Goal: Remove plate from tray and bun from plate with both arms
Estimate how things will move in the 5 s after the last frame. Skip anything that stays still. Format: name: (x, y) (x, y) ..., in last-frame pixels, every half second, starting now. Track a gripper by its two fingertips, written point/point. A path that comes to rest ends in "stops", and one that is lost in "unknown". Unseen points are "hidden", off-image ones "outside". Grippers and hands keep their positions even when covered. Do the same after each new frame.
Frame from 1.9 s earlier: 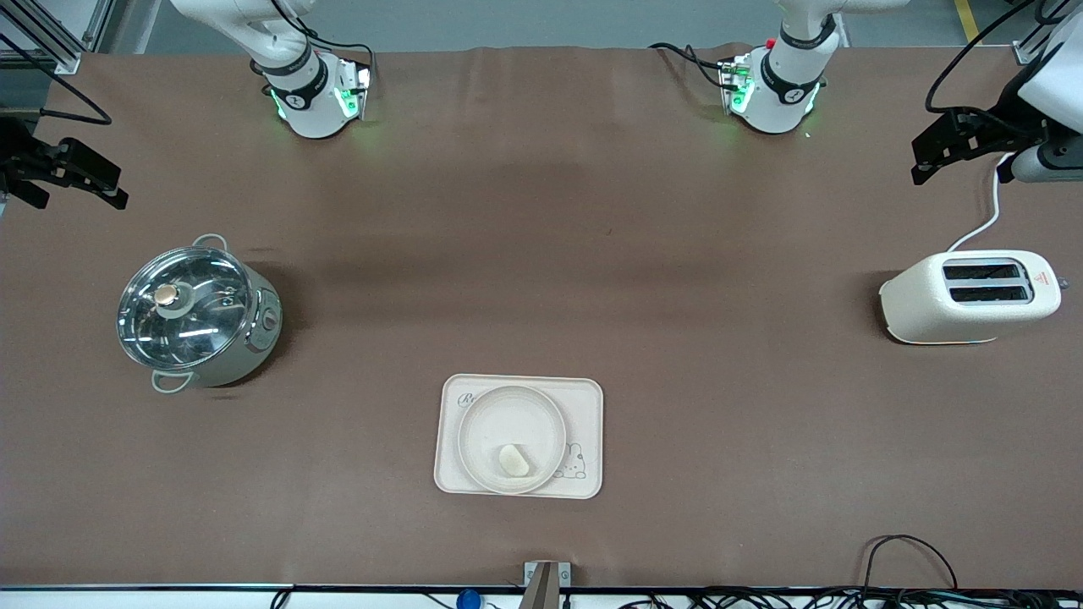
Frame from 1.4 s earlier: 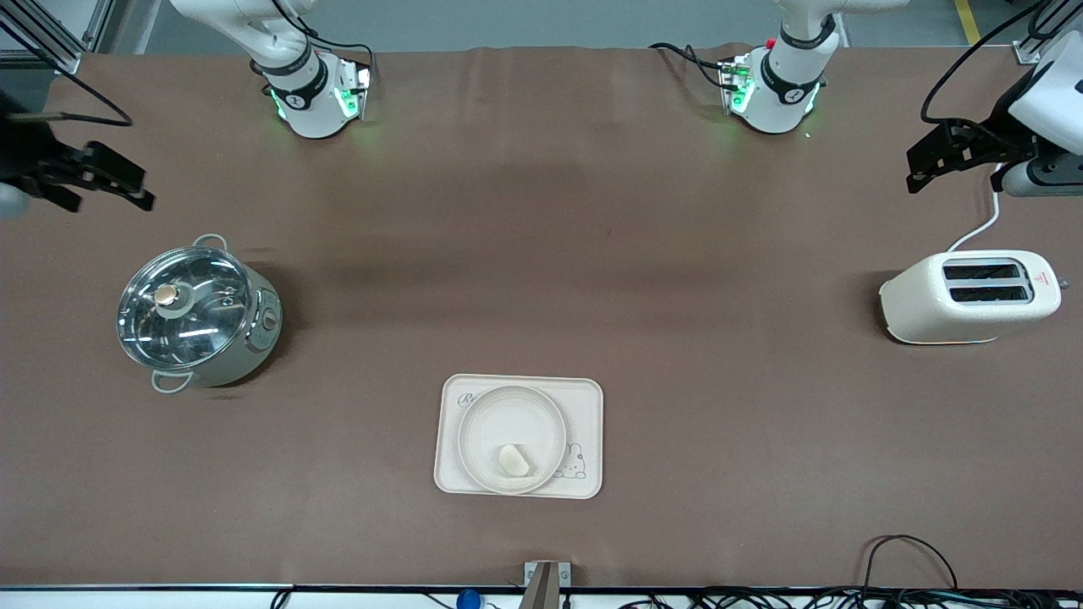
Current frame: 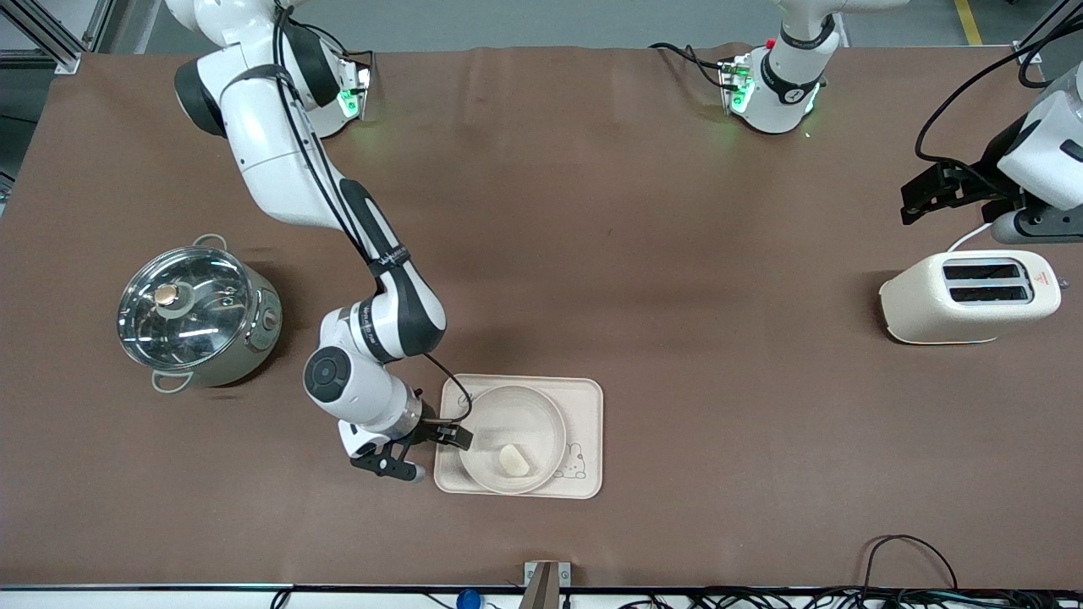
round white plate: (513, 438) (516, 438) (519, 438) (520, 438) (520, 438) (520, 438) (521, 444) (526, 426) (534, 374) (546, 313) (545, 313)
small pale bun: (513, 460) (517, 459) (522, 459) (523, 458) (523, 458) (523, 458) (524, 467) (530, 454) (539, 402) (551, 337) (547, 337)
robot's left gripper: (906, 219)/(981, 217) (907, 219)/(981, 217) (906, 219)/(981, 217) (890, 223)/(964, 223) (846, 241)/(916, 240) (733, 266)/(796, 256) (714, 289)/(774, 276) (701, 296)/(758, 281) (691, 307)/(745, 288) (648, 330)/(695, 307) (622, 330)/(663, 304)
robot's right gripper: (427, 438)/(465, 446) (454, 435)/(476, 438) (452, 437)/(474, 441) (446, 444)/(469, 447) (456, 450)/(478, 451) (460, 450)/(474, 450) (465, 453)/(469, 452) (473, 442)/(475, 442) (485, 382)/(487, 382) (499, 324)/(500, 323) (477, 323)/(503, 315)

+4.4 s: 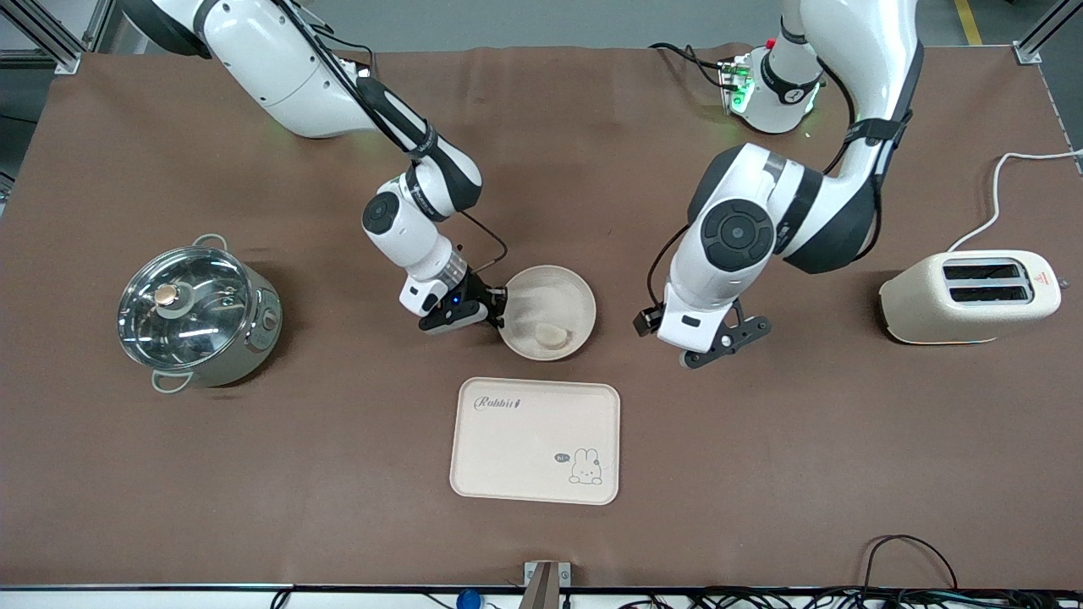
small pale bun: (552, 337) (547, 337) (547, 337) (547, 337) (547, 337) (547, 337) hidden (689, 347) (735, 341) (771, 336) (774, 333)
robot's left gripper: (651, 328)/(699, 304) (624, 330)/(666, 304) (590, 333)/(626, 305) (544, 339)/(573, 311) (543, 346)/(566, 318) (542, 348)/(557, 329) (547, 340)/(551, 336) (672, 354)/(675, 349) (769, 346)/(774, 340) (768, 366)/(793, 338) (824, 354)/(871, 324)
robot's right gripper: (499, 326)/(500, 325) (481, 324)/(504, 317) (416, 328)/(458, 321) (278, 347)/(324, 347) (128, 343)/(189, 348) outside/(66, 260) outside/(66, 243) outside/(68, 240) (22, 232)/(89, 238) stops

